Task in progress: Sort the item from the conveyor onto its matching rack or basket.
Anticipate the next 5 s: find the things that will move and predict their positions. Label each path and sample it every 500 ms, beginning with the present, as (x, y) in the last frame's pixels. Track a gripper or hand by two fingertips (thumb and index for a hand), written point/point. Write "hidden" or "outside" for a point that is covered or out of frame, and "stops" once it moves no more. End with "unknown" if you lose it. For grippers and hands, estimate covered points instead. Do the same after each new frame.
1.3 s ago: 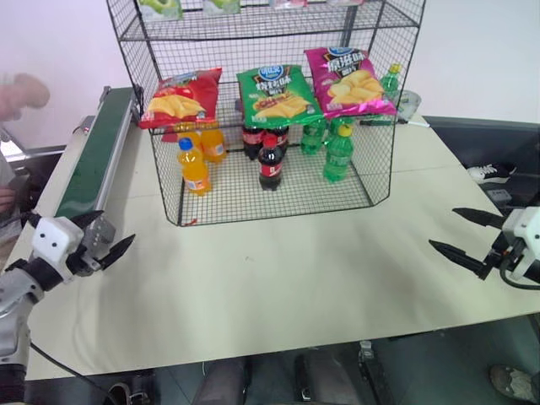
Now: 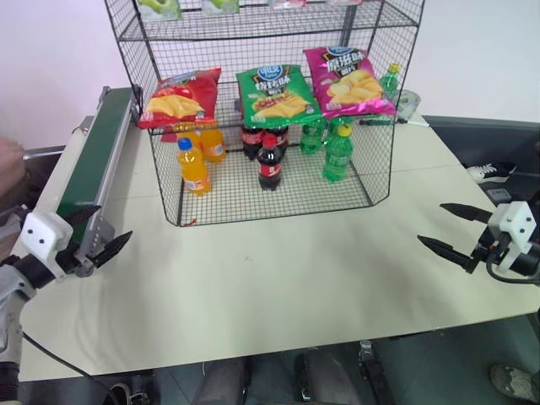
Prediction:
red chip bag: (181, 99) (181, 99) (85, 83) (84, 80) (111, 100) (101, 117) (91, 138) (80, 163) (70, 193) (56, 231) (46, 256)
left gripper: (101, 206)/(132, 231) (105, 210)/(137, 235) (112, 214)/(142, 239) (115, 223)/(144, 247) (99, 226)/(132, 248) (59, 236)/(97, 261) (23, 250)/(59, 276) (7, 269)/(36, 294) (17, 279)/(47, 303) (21, 270)/(52, 294) (31, 269)/(46, 285)
right gripper: (440, 205)/(417, 235) (440, 205)/(417, 236) (440, 207)/(417, 238) (438, 207)/(416, 238) (428, 207)/(408, 238) (358, 211)/(345, 248) (310, 220)/(305, 261) (296, 234)/(297, 278) (288, 243)/(292, 289) (289, 240)/(291, 285) (290, 238)/(291, 281)
human hand: (23, 152)/(24, 162) (137, 108)/(150, 138) (66, 81)/(78, 105) (68, 96)/(79, 94) (116, 105)/(126, 115) (51, 120)/(57, 129) (15, 133)/(20, 142) (20, 141)/(25, 150) stops

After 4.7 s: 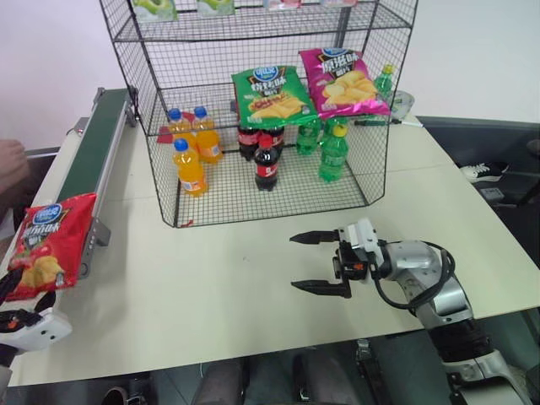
red chip bag: (51, 246) (42, 262) (42, 262) (86, 212) (142, 161) (177, 115) (174, 81) (173, 92) (174, 98) stops
left gripper: (23, 267)/(54, 290) (32, 273)/(40, 285) (33, 276)/(36, 281) (76, 220)/(77, 226) (130, 170)/(131, 175) (165, 125)/(166, 130) (166, 90)/(168, 95) (167, 89)/(171, 96) (168, 81)/(176, 99) (183, 87)/(197, 119) (192, 120)/(221, 154)
right gripper: (289, 239)/(290, 283) (291, 237)/(291, 280) (296, 232)/(295, 275) (315, 208)/(309, 246) (335, 179)/(321, 213) (316, 184)/(300, 226) (311, 184)/(296, 225) (310, 183)/(295, 223) (310, 183)/(295, 223) (315, 181)/(299, 219) (334, 165)/(313, 199)
human hand: (19, 142)/(25, 151) (17, 142)/(23, 151) (21, 146)/(27, 156) (35, 168)/(39, 179) (27, 186)/(31, 197) stops

